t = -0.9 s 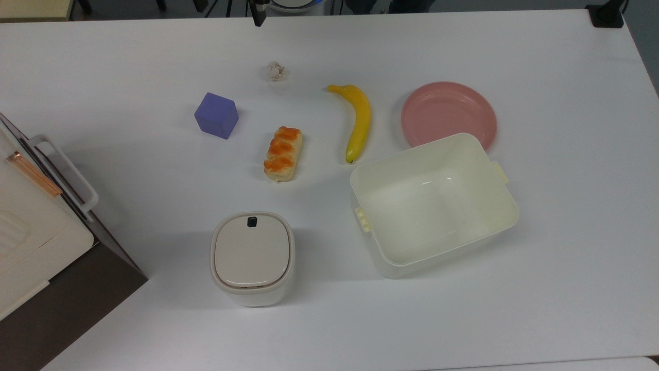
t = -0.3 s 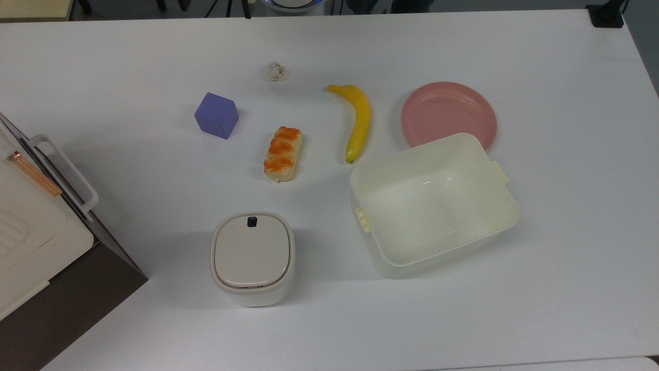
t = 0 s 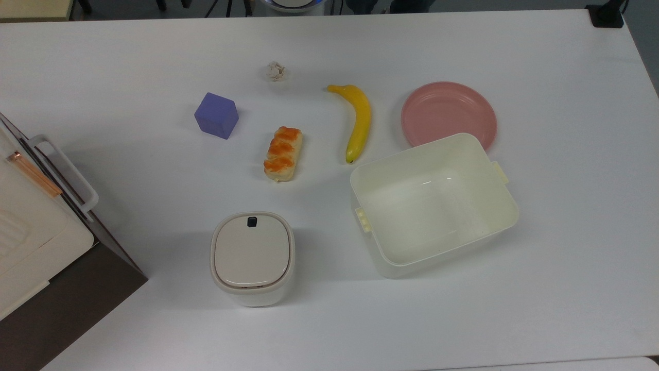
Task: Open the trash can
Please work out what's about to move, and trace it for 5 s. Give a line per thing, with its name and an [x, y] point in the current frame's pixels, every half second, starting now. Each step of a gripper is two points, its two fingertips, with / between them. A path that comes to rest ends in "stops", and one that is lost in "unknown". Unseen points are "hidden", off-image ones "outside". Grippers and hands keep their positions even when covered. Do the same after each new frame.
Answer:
gripper: [191, 5]/[249, 12] [189, 4]/[247, 11] [189, 6]/[247, 13] [191, 8]/[249, 15] [194, 10]/[252, 16] [196, 14]/[255, 17] [223, 35]/[252, 36] [254, 99]/[254, 99] [254, 153]/[255, 153] [252, 190]/[253, 191] [252, 216]/[253, 216]

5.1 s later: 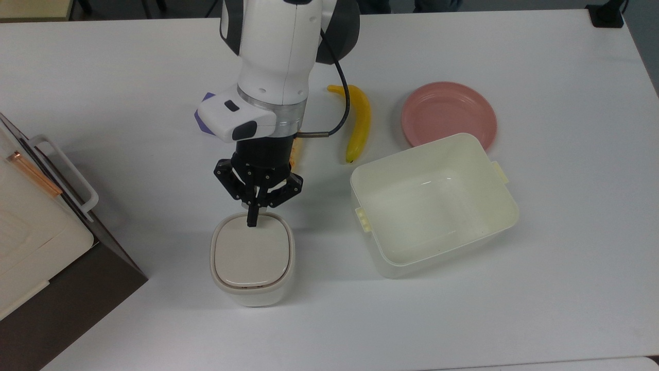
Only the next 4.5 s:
gripper: [252, 220]/[253, 220] [250, 226]/[250, 226] [249, 234]/[249, 234] [239, 228]/[240, 228] [199, 141]/[199, 141] [214, 62]/[215, 62] [230, 20]/[233, 20] [212, 20]/[261, 26] [207, 10]/[264, 14] outside/[259, 7]

